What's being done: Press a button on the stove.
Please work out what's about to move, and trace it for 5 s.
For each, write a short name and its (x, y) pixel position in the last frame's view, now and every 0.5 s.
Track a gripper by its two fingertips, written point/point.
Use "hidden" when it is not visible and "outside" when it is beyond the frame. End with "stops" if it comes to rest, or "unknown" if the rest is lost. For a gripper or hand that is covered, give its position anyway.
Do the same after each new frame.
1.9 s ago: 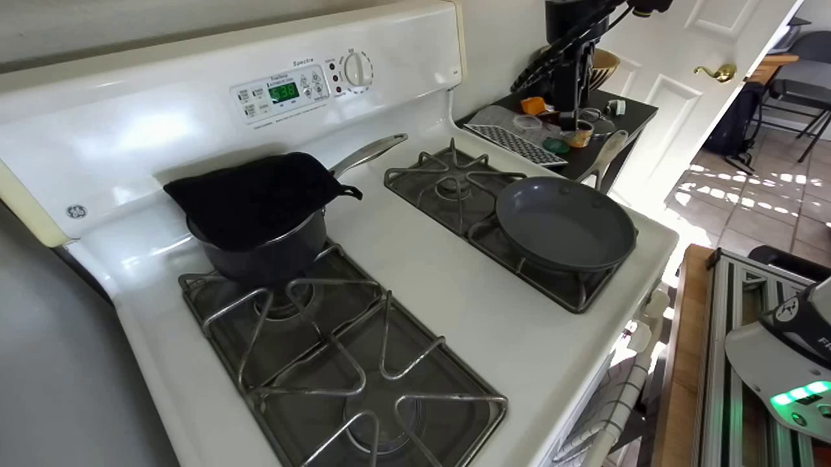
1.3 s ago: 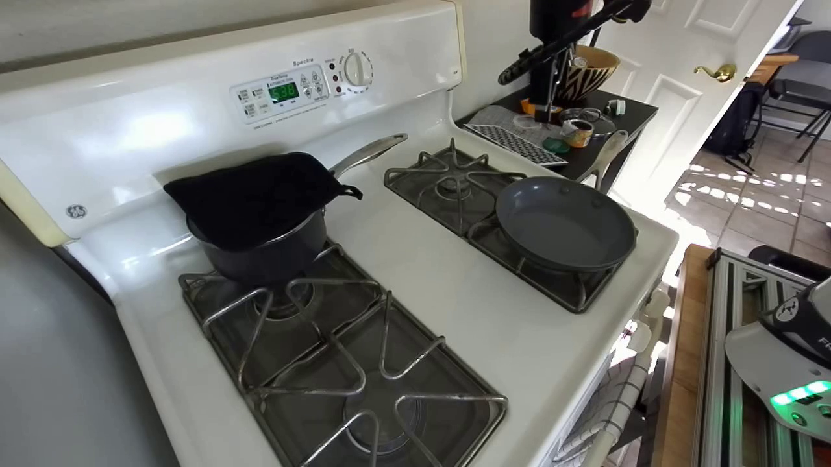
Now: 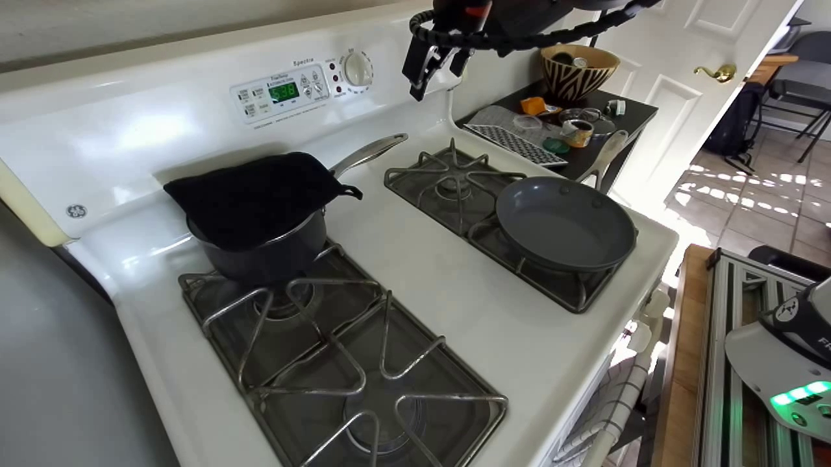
gripper: (453, 72)/(418, 96) (453, 72)/(417, 95) (423, 74)/(381, 93) (393, 82)/(347, 98) (350, 95)/(330, 103) (313, 107)/(313, 107) (293, 117)/(293, 117) (281, 115)/(281, 115) (279, 113)/(279, 113) stops

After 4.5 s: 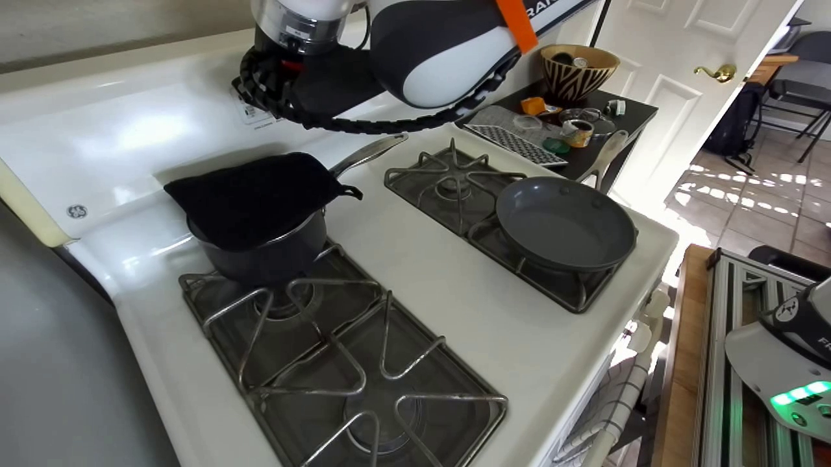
gripper: (277, 111)/(277, 111) (274, 112)/(274, 112) (268, 113)/(268, 113) (270, 113)/(270, 113) (269, 112)/(269, 112) (266, 110)/(266, 110) (266, 110)/(266, 110) (267, 110)/(267, 110) (267, 110)/(266, 110) (282, 99)/(252, 114) (296, 86)/(245, 109)

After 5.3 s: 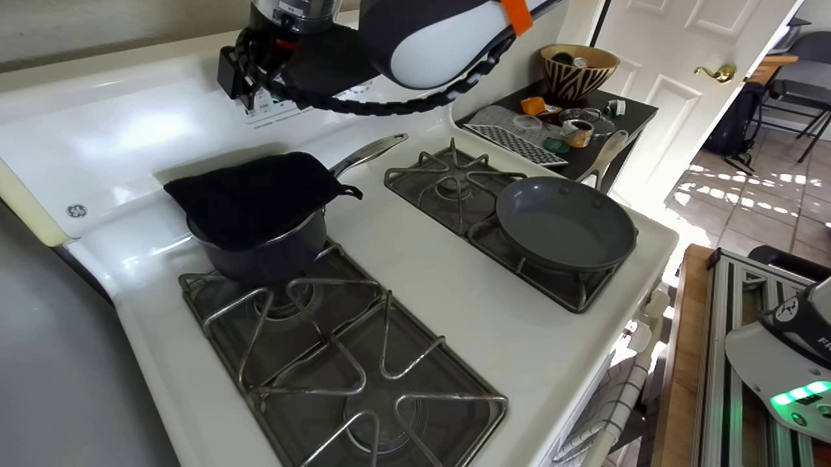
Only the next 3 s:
gripper: (300, 81)/(248, 103) (316, 68)/(264, 90) (332, 56)/(279, 80) (346, 39)/(290, 63) (361, 19)/(301, 43) (361, 4)/(294, 29) outside/(288, 4)

